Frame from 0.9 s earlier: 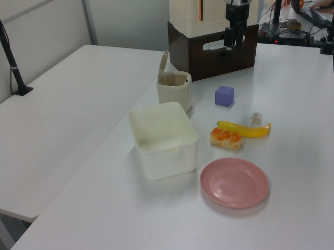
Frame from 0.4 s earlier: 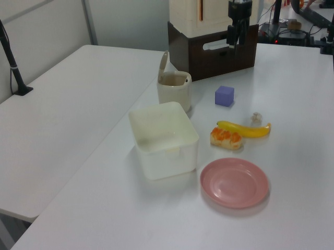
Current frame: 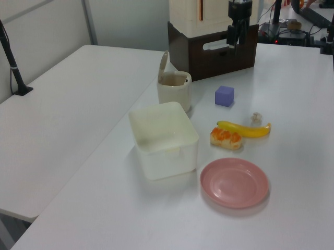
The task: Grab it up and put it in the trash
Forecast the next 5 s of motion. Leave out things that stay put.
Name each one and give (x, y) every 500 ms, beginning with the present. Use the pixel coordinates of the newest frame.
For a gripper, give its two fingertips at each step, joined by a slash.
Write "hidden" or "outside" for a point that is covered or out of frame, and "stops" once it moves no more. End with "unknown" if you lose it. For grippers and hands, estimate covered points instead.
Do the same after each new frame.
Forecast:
crumpled paper ball: (256, 118) (256, 118) (256, 118) (256, 118) (256, 118) (257, 119) (239, 95) (212, 65) hidden hidden hidden
gripper: (242, 44)/(233, 54) (243, 50)/(235, 60) (250, 79)/(245, 91) (249, 99)/(246, 111) (256, 109)/(255, 121) (257, 120)/(257, 124) (244, 103)/(244, 106) (206, 57)/(205, 60) (185, 52)/(180, 56) (182, 54)/(169, 60) (220, 52)/(208, 60)

